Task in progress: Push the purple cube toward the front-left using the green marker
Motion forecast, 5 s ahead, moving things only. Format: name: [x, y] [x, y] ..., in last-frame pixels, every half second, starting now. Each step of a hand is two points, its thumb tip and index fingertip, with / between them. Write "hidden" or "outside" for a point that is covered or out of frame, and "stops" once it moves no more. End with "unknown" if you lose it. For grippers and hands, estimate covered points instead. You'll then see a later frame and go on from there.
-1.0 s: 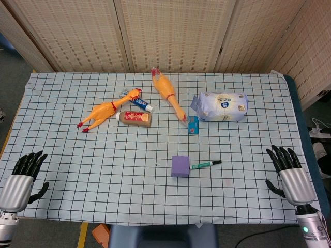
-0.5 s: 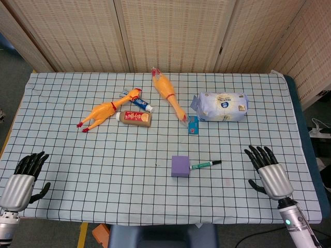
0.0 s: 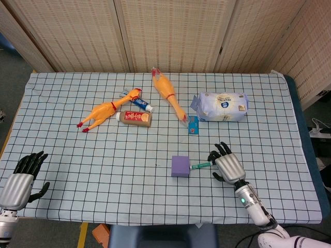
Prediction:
purple cube: [180, 166] [180, 166] [180, 166] [180, 166] [180, 166] [180, 166] [180, 166] [175, 167] [159, 168] [147, 172] [133, 175]
green marker: [205, 165] [205, 165] [206, 166] [207, 169] [210, 170] [214, 168] [212, 164] [200, 166] [184, 165] [172, 169] [157, 171]
right robot hand: [214, 173]/[209, 160] [204, 169]/[200, 160] [203, 171]/[199, 162] [203, 172]/[201, 165] [206, 173]/[203, 164] [210, 171]/[207, 163] [208, 167]/[206, 159] [196, 169]/[193, 161] [180, 168]/[178, 160] [169, 172]/[164, 163] [154, 175]/[149, 166]

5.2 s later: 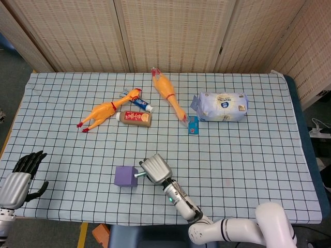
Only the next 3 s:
purple cube: [126, 176] [113, 180] [102, 184] [97, 186] stops
green marker: [151, 172] [137, 174] [126, 177] [135, 173] [171, 168] [193, 169] [191, 165]
right robot hand: [147, 176]/[142, 167] [134, 177]/[128, 168] [123, 180]/[117, 171] [132, 177]/[127, 168] [168, 171]/[163, 163] [199, 176]/[192, 160] [212, 177]/[202, 151]

